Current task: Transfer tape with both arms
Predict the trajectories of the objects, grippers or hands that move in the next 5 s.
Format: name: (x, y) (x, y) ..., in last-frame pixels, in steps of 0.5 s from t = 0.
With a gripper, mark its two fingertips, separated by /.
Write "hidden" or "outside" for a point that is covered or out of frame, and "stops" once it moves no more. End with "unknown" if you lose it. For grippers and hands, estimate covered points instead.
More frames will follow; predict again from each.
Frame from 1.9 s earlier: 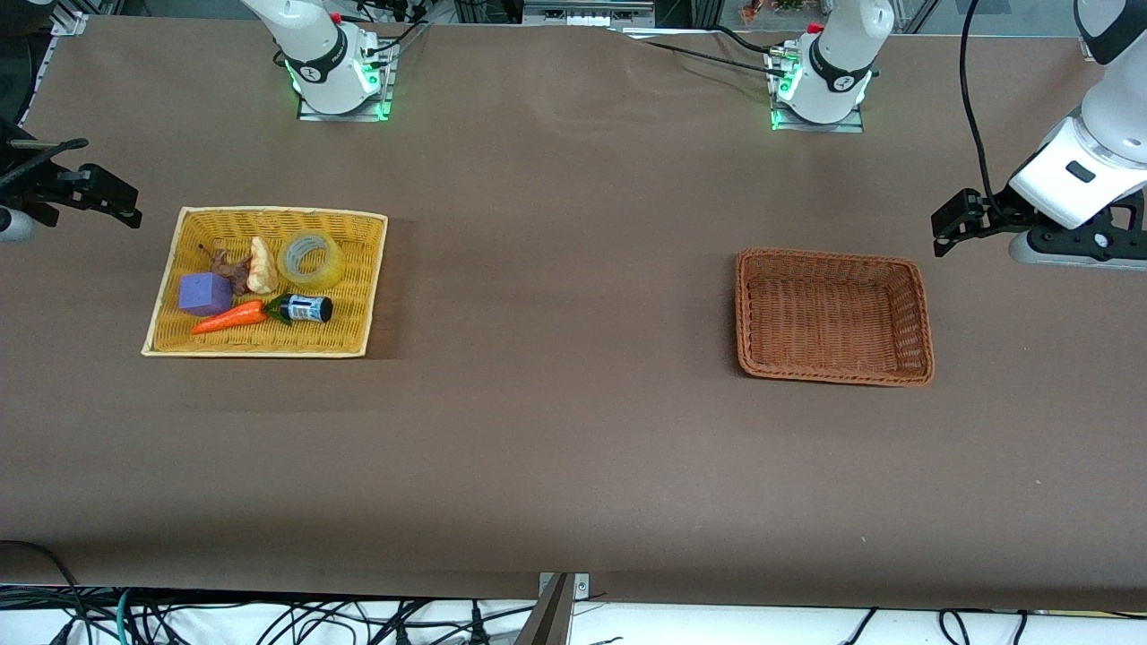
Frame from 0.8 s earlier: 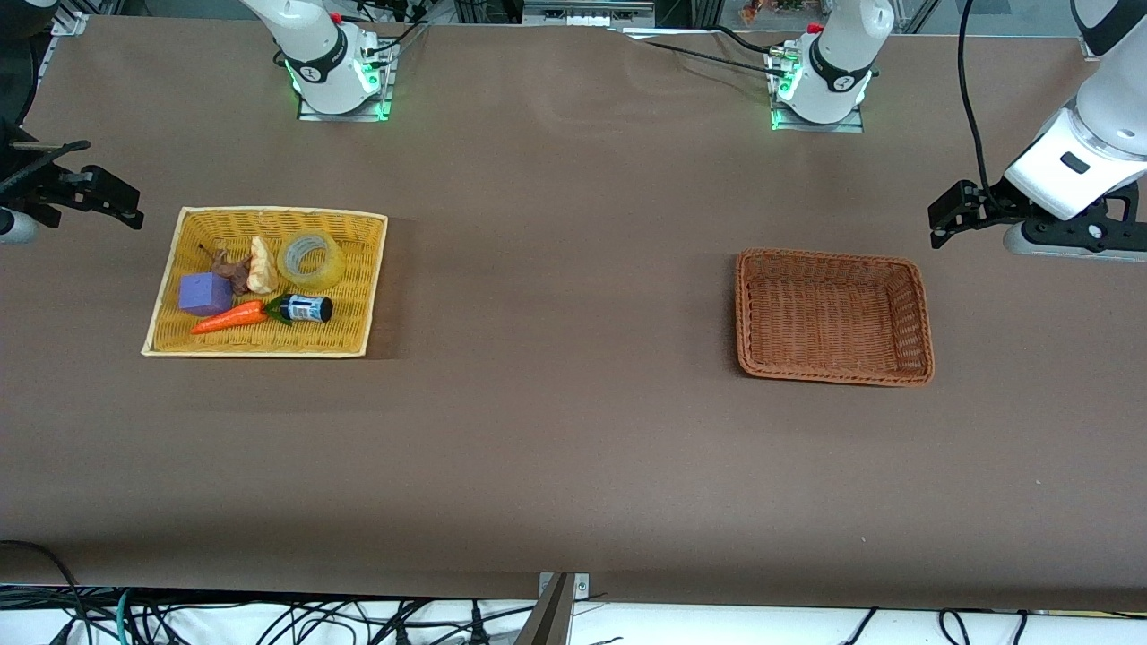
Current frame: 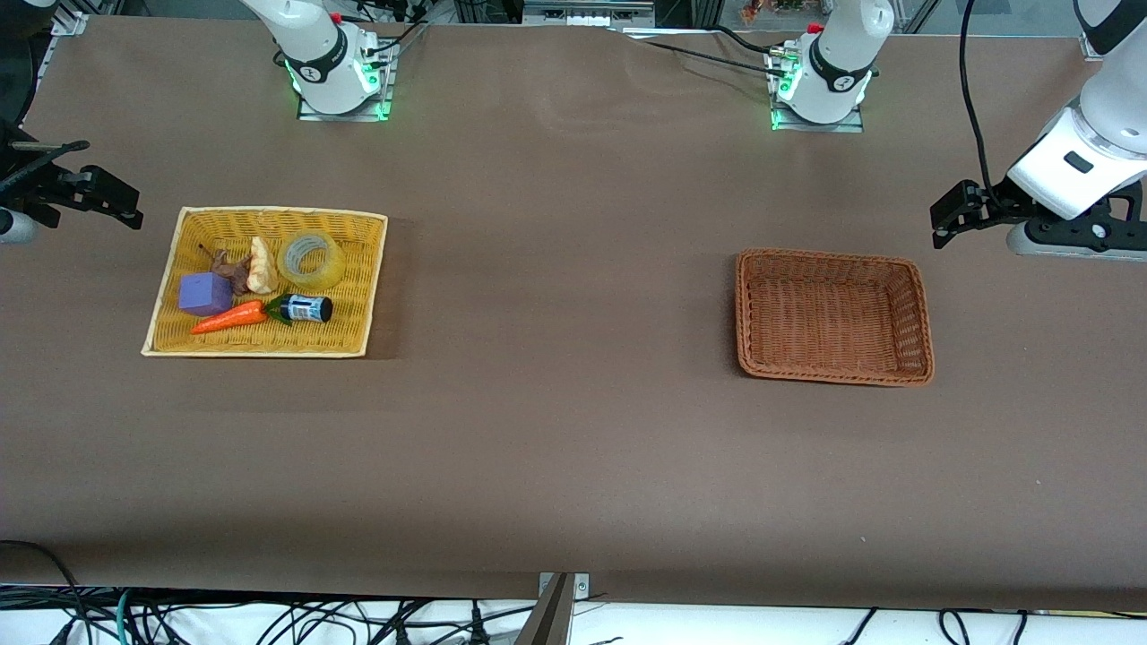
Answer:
robot's right gripper: (60, 221)/(136, 223) (58, 221)/(134, 223) (58, 218)/(134, 220) (104, 226)/(172, 229) (227, 259)/(280, 265) (306, 274)/(352, 280) (316, 274)/(360, 277) (315, 269)/(359, 271) (313, 260)/(358, 262) (317, 255)/(360, 257) (331, 258)/(351, 259)

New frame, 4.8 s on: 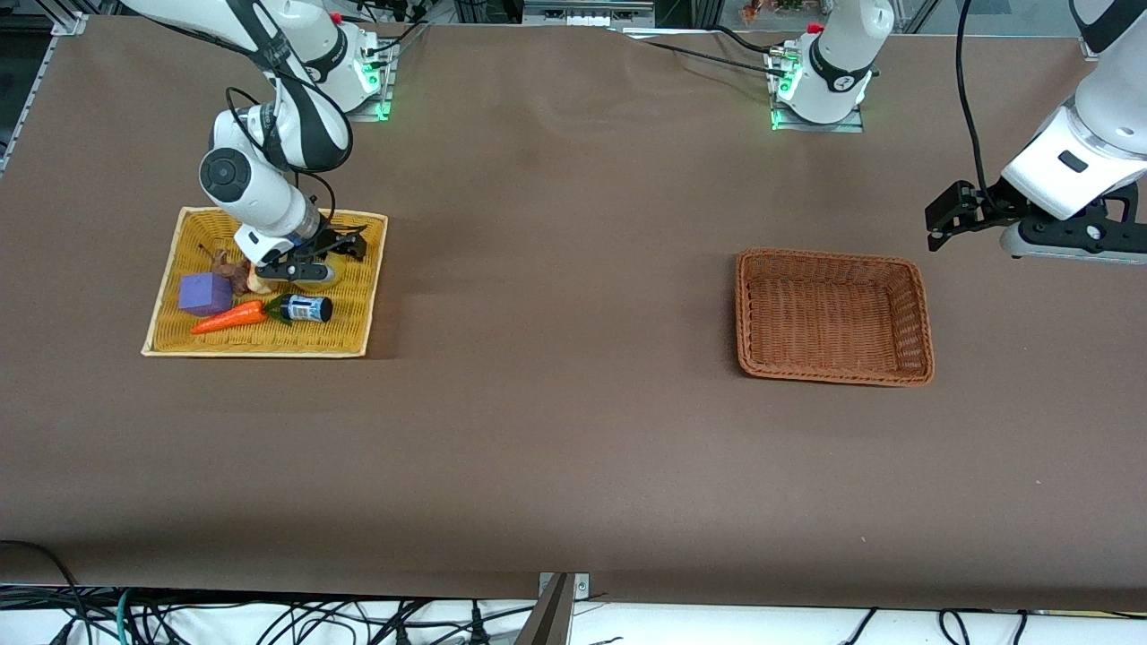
yellowish tape roll: (310, 260) (336, 256) (361, 252) (432, 257) (513, 274) (560, 286) stops
robot's left gripper: (933, 244)/(1009, 251) (933, 244)/(1009, 251) (933, 244)/(1009, 251) (933, 244)/(1009, 251) (934, 244)/(1009, 251) (934, 244)/(1009, 251) (904, 245)/(977, 255) (869, 242)/(937, 255) (759, 251)/(818, 265) (603, 274)/(656, 278) (564, 279)/(611, 284)
robot's right gripper: (325, 257)/(359, 258) (332, 258)/(343, 259) (320, 247)/(332, 248) (453, 253)/(465, 254) (542, 283)/(554, 284) (582, 290)/(593, 291) (586, 292)/(599, 293) (571, 296)/(620, 295) (398, 339)/(461, 332) (201, 360)/(265, 371) (78, 259)/(144, 271)

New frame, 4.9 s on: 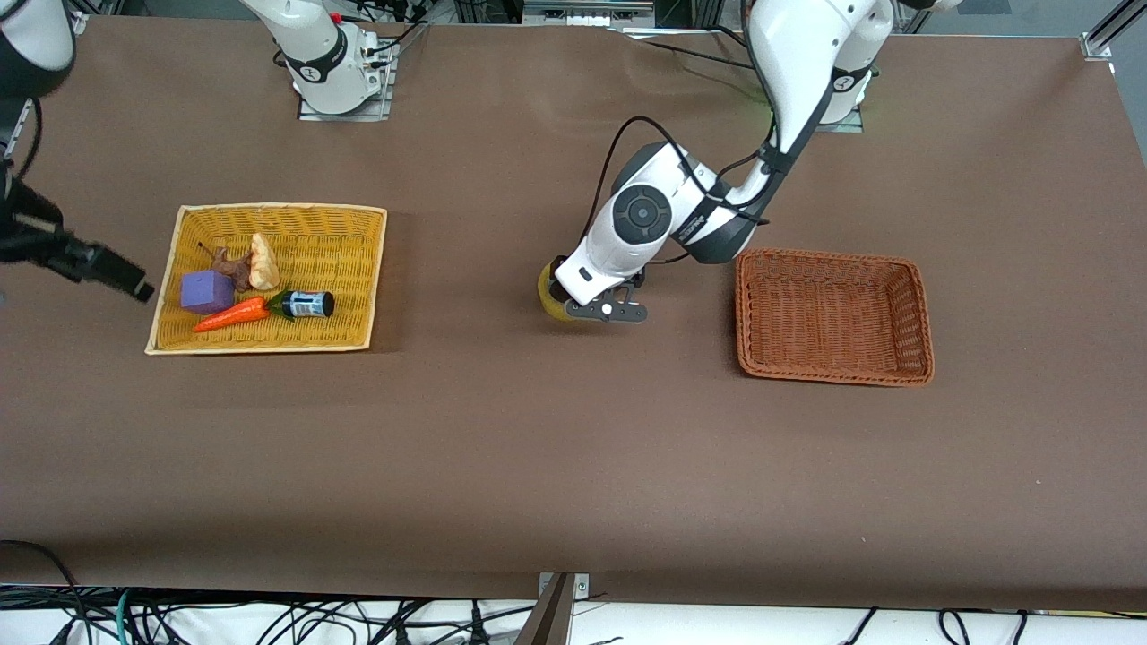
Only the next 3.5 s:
yellowish tape roll: (568, 288) (568, 288) (568, 300) (661, 307) (760, 314) (813, 314) stops
robot's left gripper: (566, 278)/(614, 283) (572, 288)/(616, 293) (582, 298)/(596, 300) (646, 298)/(658, 298) (793, 319)/(806, 320) (839, 315)/(851, 317) (825, 311)/(855, 315) (853, 305)/(915, 313)
robot's right gripper: (85, 278)/(147, 296) (50, 252)/(120, 254) (44, 235)/(115, 235) (34, 245)/(106, 246) stops

